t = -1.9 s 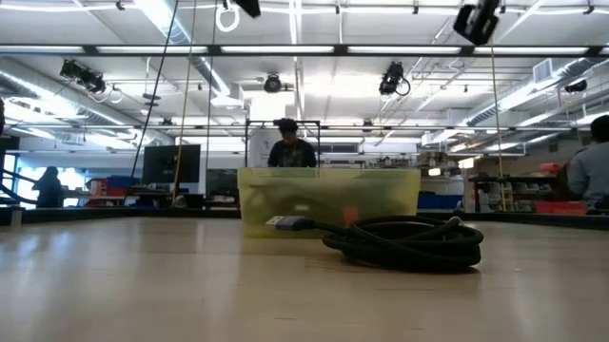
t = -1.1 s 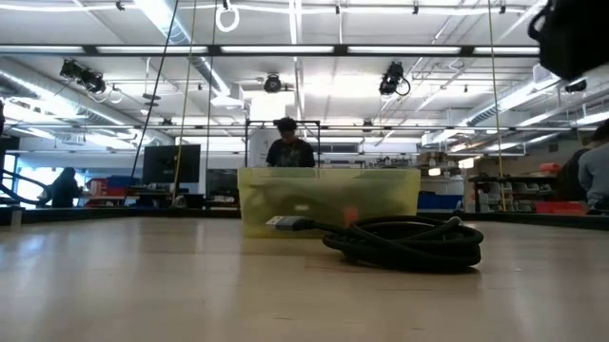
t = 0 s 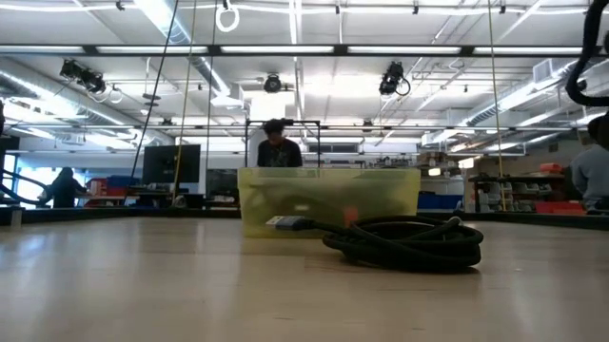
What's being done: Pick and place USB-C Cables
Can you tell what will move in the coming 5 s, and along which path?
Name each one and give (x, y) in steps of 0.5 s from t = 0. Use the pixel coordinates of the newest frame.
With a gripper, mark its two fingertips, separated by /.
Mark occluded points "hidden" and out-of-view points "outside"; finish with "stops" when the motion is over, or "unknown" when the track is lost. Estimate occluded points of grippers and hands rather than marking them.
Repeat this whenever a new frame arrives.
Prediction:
bundled black cable: hidden (602, 255) hidden hidden (340, 148) (343, 163) (346, 166) stops
translucent yellow plastic bin: (329, 202) (329, 202) (329, 202) (329, 202) (332, 202) (340, 203) stops
robot's left gripper: outside outside outside outside outside outside outside (227, 35)/(227, 34) (290, 75)/(290, 75) (278, 79)/(273, 72) (304, 148)/(268, 149)
robot's right gripper: outside outside (463, 17)/(463, 21) (401, 107)/(401, 109) (394, 176)/(394, 177) (405, 184)/(405, 185) (371, 132)/(372, 141) (345, 14)/(344, 29) outside outside outside

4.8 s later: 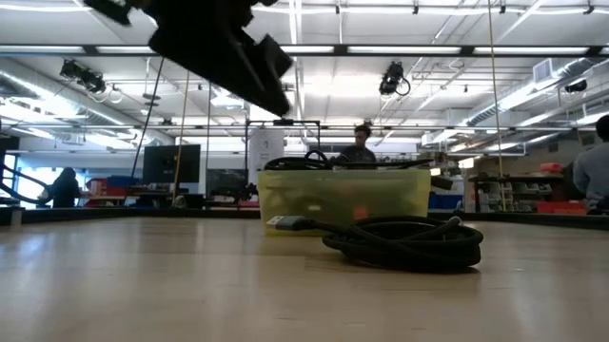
coiled black USB cable: (398, 242) (398, 242) (398, 242) (402, 240) (410, 238) stops
robot's left gripper: (286, 112)/(261, 98) (318, 178)/(284, 190) (311, 210)/(268, 225) (307, 221)/(281, 230) (296, 225)/(296, 225) (306, 219)/(299, 222) (338, 202)/(312, 213) (341, 233)/(317, 249) (332, 230)/(330, 231) (360, 181)/(360, 181) (343, 198)/(318, 210)

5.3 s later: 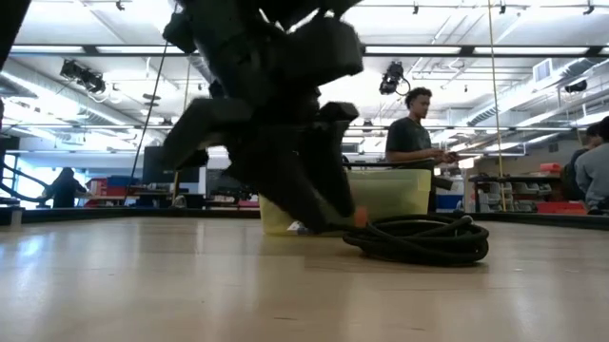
coiled black USB cable: (409, 238) (409, 238) (424, 233) (468, 157) (502, 30) (431, 76) (360, 121) (318, 54) (309, 23) (318, 70) (334, 127)
robot's left gripper: (349, 214)/(323, 230) (356, 235)/(337, 248) (365, 221)/(363, 222) (414, 111)/(413, 113) (453, 1)/(454, 2) (360, 71)/(359, 71) (336, 84)/(335, 85) (295, 19)/(295, 20) outside (289, 26)/(289, 26) (301, 117)/(301, 118)
robot's right gripper: outside outside outside outside outside outside outside outside/(413, 2) (395, 81)/(395, 82) (355, 93)/(355, 93) (355, 86)/(355, 87)

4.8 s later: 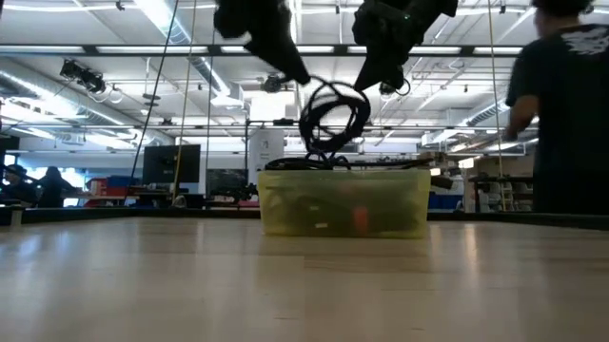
bundled black cable: (346, 167) (346, 174) (346, 179) (346, 181) (346, 181) (346, 183) (346, 186) stops
coiled black USB cable: (332, 119) (338, 140) (342, 157) (341, 160) (342, 160) (344, 164) (343, 169) stops
robot's left gripper: (307, 80)/(307, 80) (299, 147)/(299, 147) (300, 156)/(300, 157) (301, 154)/(303, 157) (335, 107)/(338, 111) (327, 137)/(327, 140) (330, 165)/(331, 172) (348, 142)/(349, 144) (309, 138)/(309, 138) (214, 96)/(214, 96) (186, 58)/(187, 58)
robot's right gripper: (355, 88)/(355, 88) (355, 85)/(355, 85) (354, 84)/(354, 84) (354, 84)/(354, 84) (354, 84)/(354, 84) (354, 84)/(354, 84) (351, 82)/(351, 83) (351, 82)/(351, 83) (357, 86)/(357, 86) (359, 99)/(359, 99) (371, 170)/(371, 170)

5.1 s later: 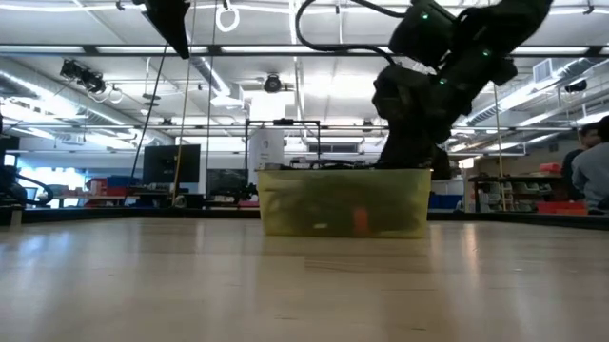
bundled black cable: (346, 189) (351, 187) (351, 187) (351, 187) (351, 187) (351, 187) (351, 187) (334, 187) (324, 188) stops
coiled black USB cable: (343, 173) (344, 167) (343, 167) (342, 166) (341, 165) (341, 165) (341, 165) (322, 167) (311, 168) stops
translucent yellow plastic bin: (344, 203) (349, 203) (349, 203) (349, 203) (349, 203) (349, 203) (349, 203) (332, 203) (322, 203) stops
robot's left gripper: (187, 58)/(187, 58) (187, 59)/(187, 59) (188, 59)/(188, 59) (201, 56)/(202, 56) (195, 126)/(195, 126) (218, 152)/(218, 152) (233, 151)/(233, 151) (241, 147)/(241, 147) (220, 155)/(220, 155) (212, 151)/(212, 151) (209, 187)/(209, 187)
robot's right gripper: (377, 178)/(377, 178) (371, 158)/(371, 158) (365, 116)/(365, 119) (371, 127)/(372, 129) (380, 108)/(380, 108) (481, 128)/(481, 128) (474, 194)/(474, 194) (421, 193)/(421, 193) (405, 185)/(405, 185) (410, 127)/(410, 127) (424, 144)/(424, 144)

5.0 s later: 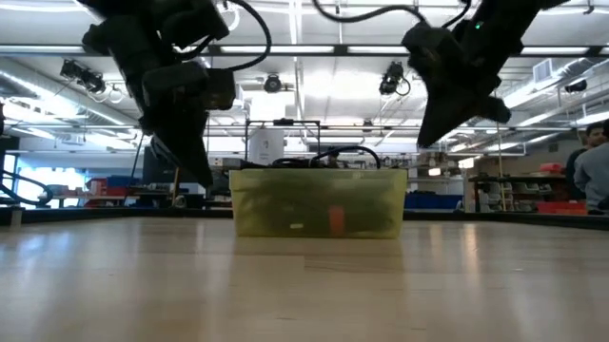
robot's left gripper: (209, 187)/(209, 187) (222, 186)/(222, 186) (234, 193)/(235, 193) (237, 191)/(238, 191) (238, 190)/(238, 190) (238, 190)/(238, 190) (242, 187)/(242, 187) (231, 186)/(231, 186) (239, 179)/(239, 179) stops
robot's right gripper: (424, 144)/(424, 144) (409, 186)/(409, 186) (399, 180)/(400, 180) (399, 181)/(399, 181) (396, 182)/(396, 182) (397, 181)/(397, 182) (405, 180)/(405, 180) (408, 131)/(408, 131) (436, 168)/(437, 168) (423, 180)/(423, 180) (413, 176)/(413, 176)

